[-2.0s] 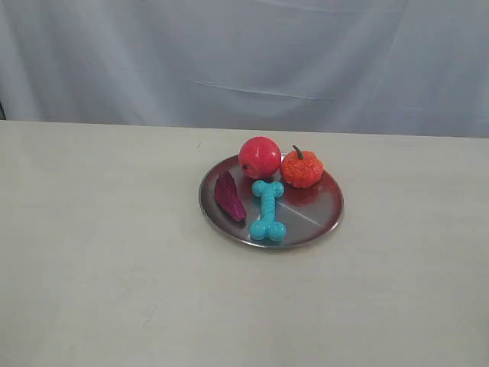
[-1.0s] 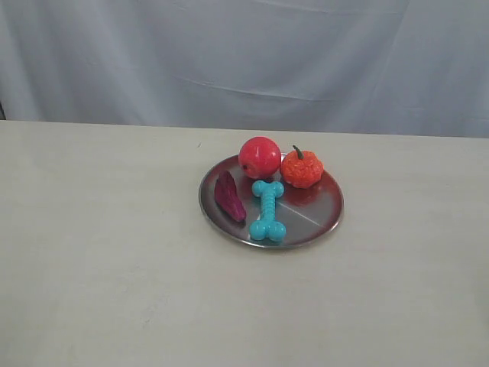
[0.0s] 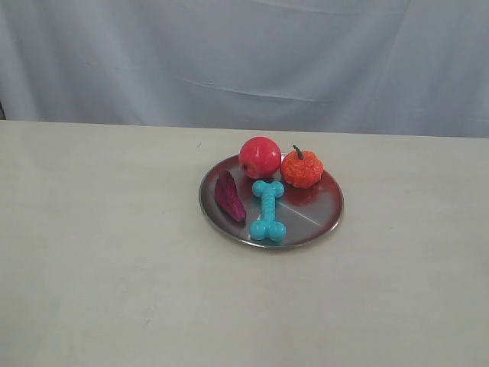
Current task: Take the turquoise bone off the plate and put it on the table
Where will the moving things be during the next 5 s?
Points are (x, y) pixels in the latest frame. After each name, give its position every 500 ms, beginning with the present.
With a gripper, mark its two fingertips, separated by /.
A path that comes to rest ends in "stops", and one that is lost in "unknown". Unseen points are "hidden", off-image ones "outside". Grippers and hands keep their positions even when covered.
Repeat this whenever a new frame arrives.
turquoise toy bone: (267, 211) (267, 211) (267, 211) (267, 211) (267, 211) (267, 211) (262, 204) (300, 168) (426, 73) (383, 187) (364, 233)
red toy apple: (260, 158) (260, 158) (260, 158) (260, 158) (260, 158) (260, 158) (241, 157) (234, 157) (247, 157) stops
orange toy pumpkin: (302, 169) (302, 169) (302, 169) (302, 169) (302, 169) (302, 169) (295, 167) (290, 166) stops
robot's right gripper: outside outside outside (282, 119)/(318, 115) (255, 192)/(290, 188) (247, 205)/(278, 202) (254, 205)/(270, 203) (250, 140)/(270, 139) (408, 63)/(435, 62) (362, 207)/(382, 209) (353, 218)/(381, 220)

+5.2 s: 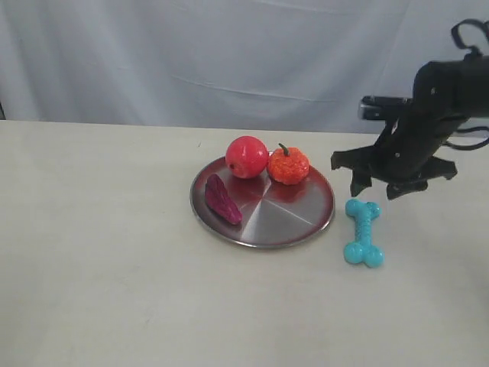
robot's right gripper: (353, 192)/(389, 194) (438, 56)/(439, 56) outside outside outside outside outside outside outside outside outside

